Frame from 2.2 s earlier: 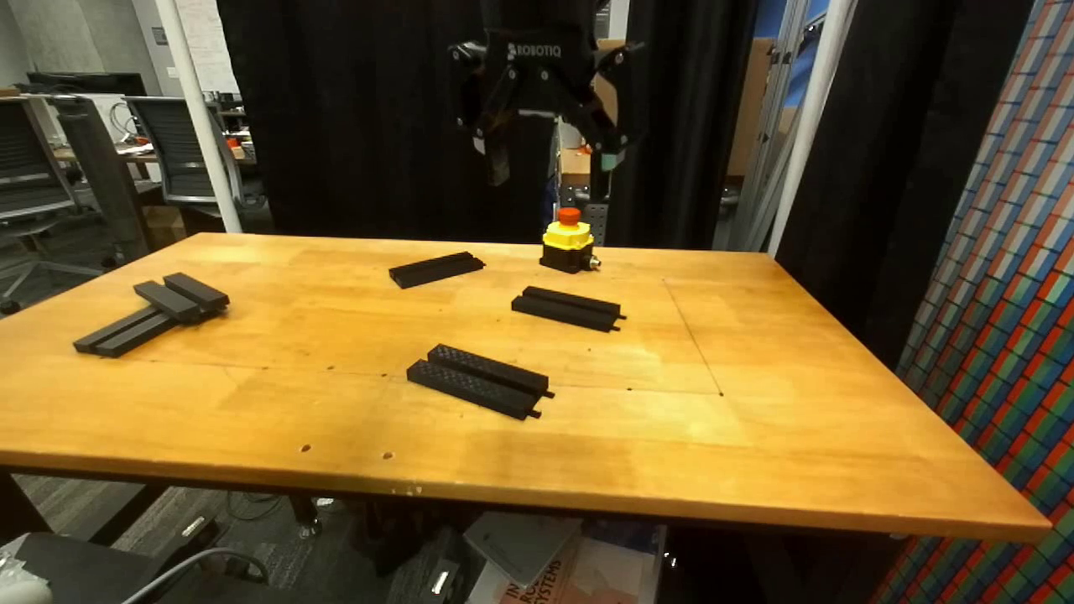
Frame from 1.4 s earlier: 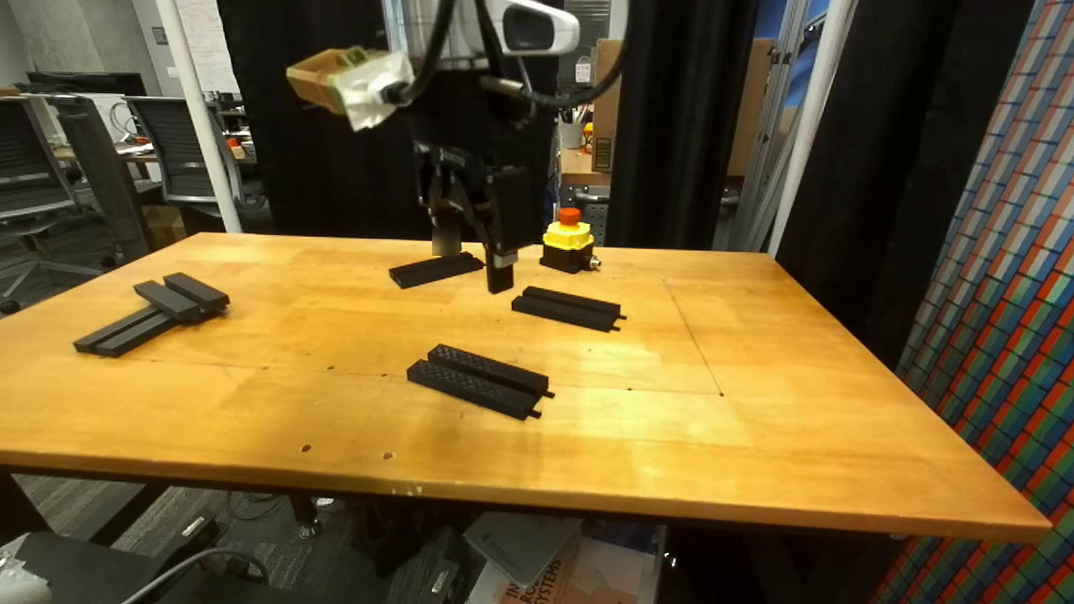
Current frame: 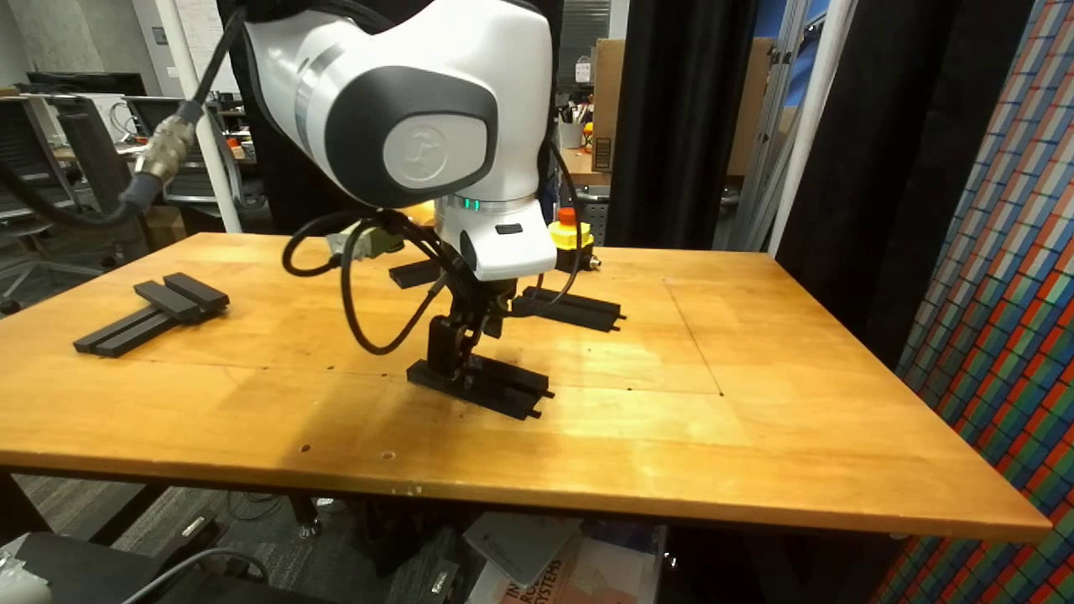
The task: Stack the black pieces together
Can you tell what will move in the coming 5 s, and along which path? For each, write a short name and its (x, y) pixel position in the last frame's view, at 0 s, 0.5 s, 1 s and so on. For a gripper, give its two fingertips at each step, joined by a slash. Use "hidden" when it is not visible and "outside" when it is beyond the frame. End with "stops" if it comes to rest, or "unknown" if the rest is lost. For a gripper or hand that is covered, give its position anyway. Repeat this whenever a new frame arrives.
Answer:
black grooved track piece: (478, 381) (478, 381) (484, 377) (492, 367) (528, 304) (568, 261) (573, 281) (572, 292) stops
gripper: (458, 387)/(491, 338) (457, 410)/(489, 362) (469, 399)/(490, 363) (480, 387)/(494, 354) (522, 317)/(529, 291) (566, 276)/(568, 254) (571, 295)/(575, 273) (567, 307)/(572, 285) stops

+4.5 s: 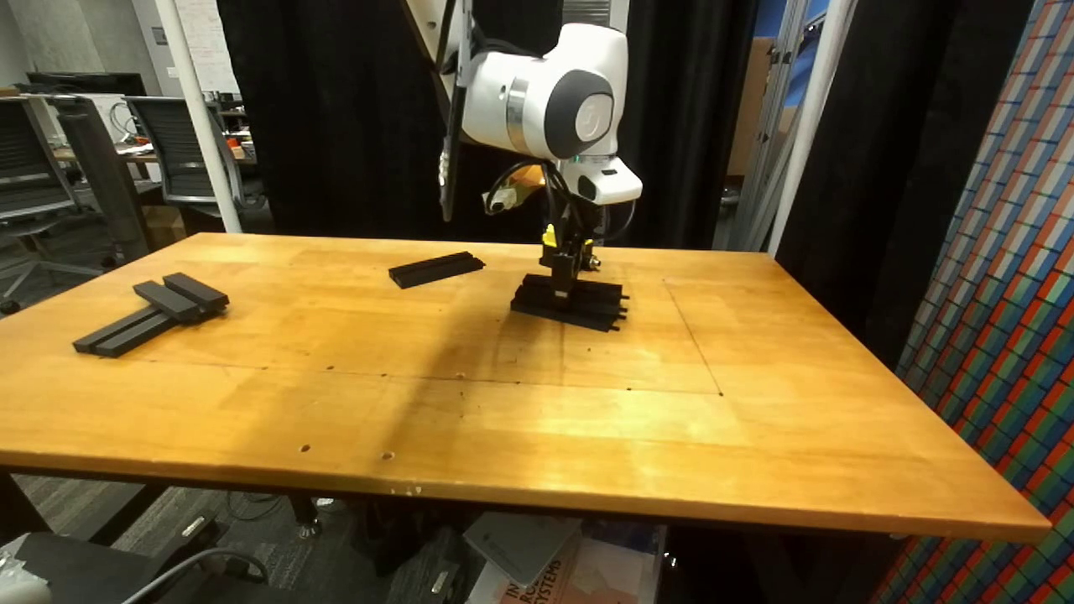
black grooved track piece: (571, 295) (569, 297) (569, 299) (568, 299) (566, 299) (560, 303) (552, 305) stops
gripper: (564, 309)/(571, 287) (562, 309)/(570, 288) (561, 310)/(573, 289) (559, 310)/(573, 290) (557, 311)/(572, 292) (549, 315)/(564, 296) (541, 320)/(556, 300) (536, 327)/(553, 302) (534, 327)/(549, 300) stops

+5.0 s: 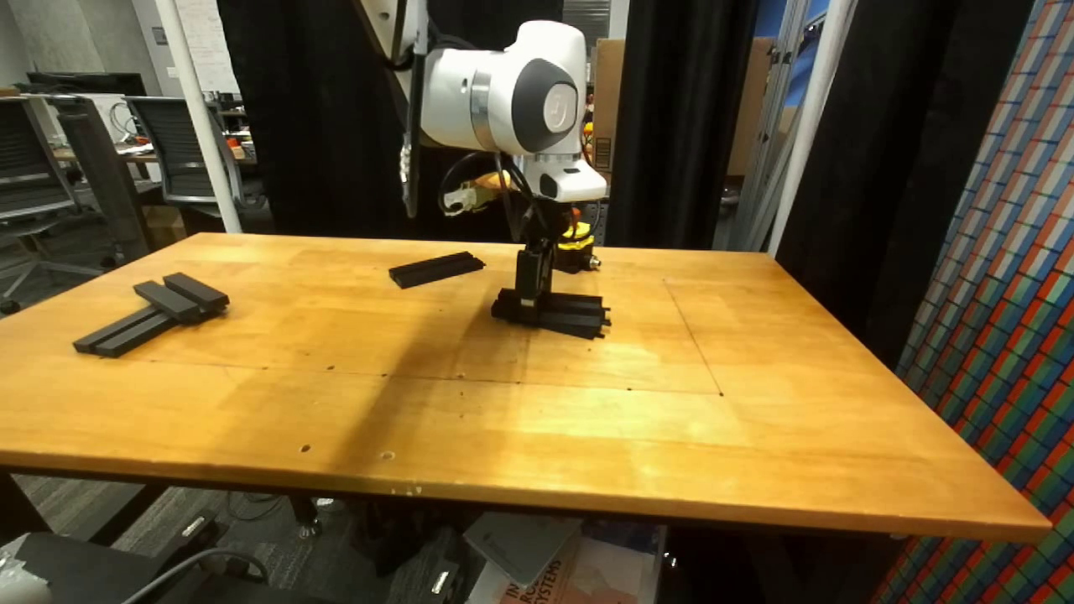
black grooved track piece: (549, 307) (549, 307) (549, 307) (549, 307) (549, 307) (552, 304) (526, 301) (477, 299) (429, 301) (411, 304) (410, 306)
black grooved track piece: (550, 315) (550, 315) (550, 315) (550, 315) (550, 315) (550, 314) (525, 311) (477, 309) (429, 311) (411, 314) (410, 316)
gripper: (533, 320)/(545, 294) (538, 318)/(552, 291) (538, 323)/(552, 296) (537, 330)/(552, 303) (539, 333)/(553, 306) (543, 328)/(553, 307) (528, 325)/(535, 305) (464, 323)/(469, 303) (425, 326)/(428, 306) (408, 328)/(411, 308) (395, 339)/(399, 313)

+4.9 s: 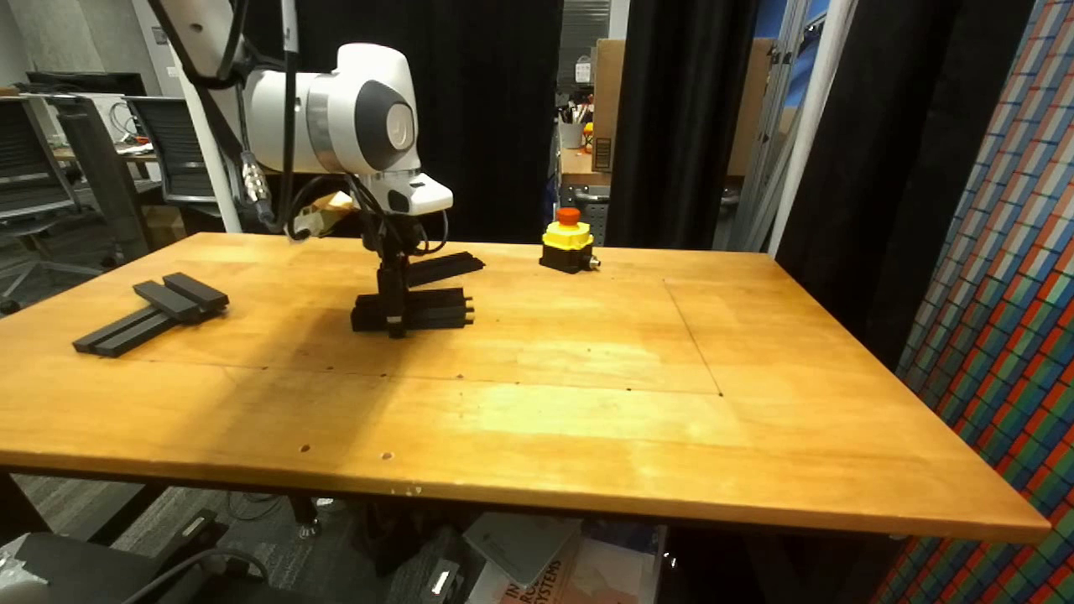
gripper: (400, 336)/(403, 311) (389, 337)/(388, 312) (386, 274)/(371, 262) (432, 220)/(399, 212) (455, 254)/(422, 239) (454, 261)/(426, 248) (447, 265)/(423, 251) (447, 277)/(425, 263) (446, 278)/(430, 267) (449, 277)/(433, 266) (439, 259)/(425, 248)

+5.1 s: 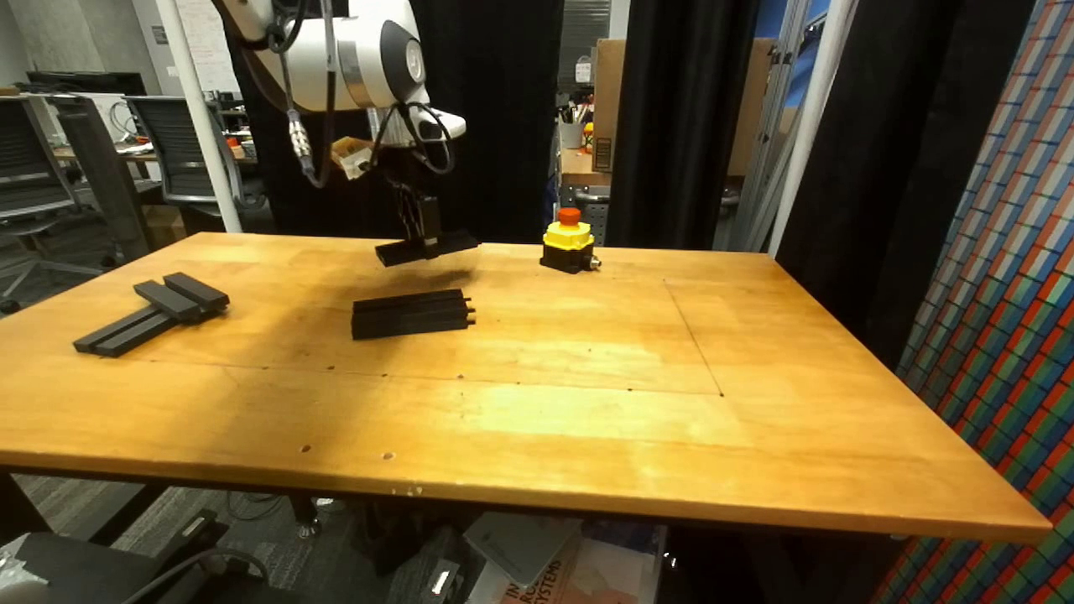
black grooved track piece: (428, 248) (414, 267) (406, 290) (406, 298) stops
gripper: (434, 258)/(421, 246) (419, 277)/(409, 264) (408, 303)/(400, 289) (409, 313)/(402, 297) (413, 310)/(406, 293) (413, 310)/(406, 293) (412, 310)/(404, 286) (387, 297)/(380, 274) (293, 293)/(289, 270) (234, 284)/(251, 257) (203, 304)/(242, 278)

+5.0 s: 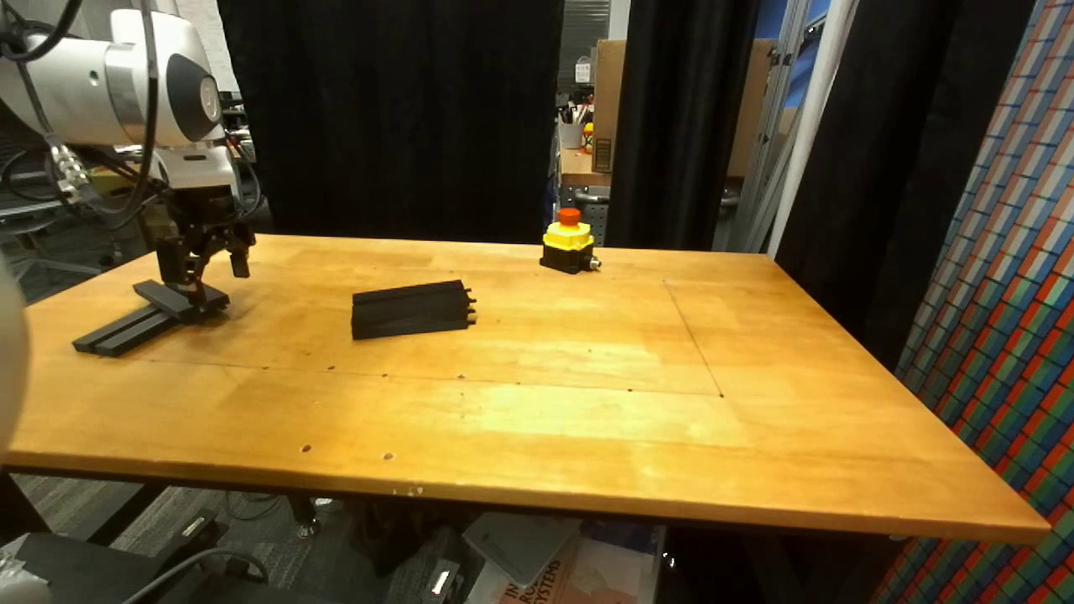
gripper: (203, 304)/(242, 278) (165, 302)/(218, 277) (98, 291)/(163, 265) (109, 265)/(174, 240) (191, 249)/(248, 225) (207, 267)/(265, 246) (167, 275)/(230, 254) (127, 275)/(195, 254) (125, 281)/(193, 261) (154, 289)/(220, 270) (173, 291)/(222, 278)

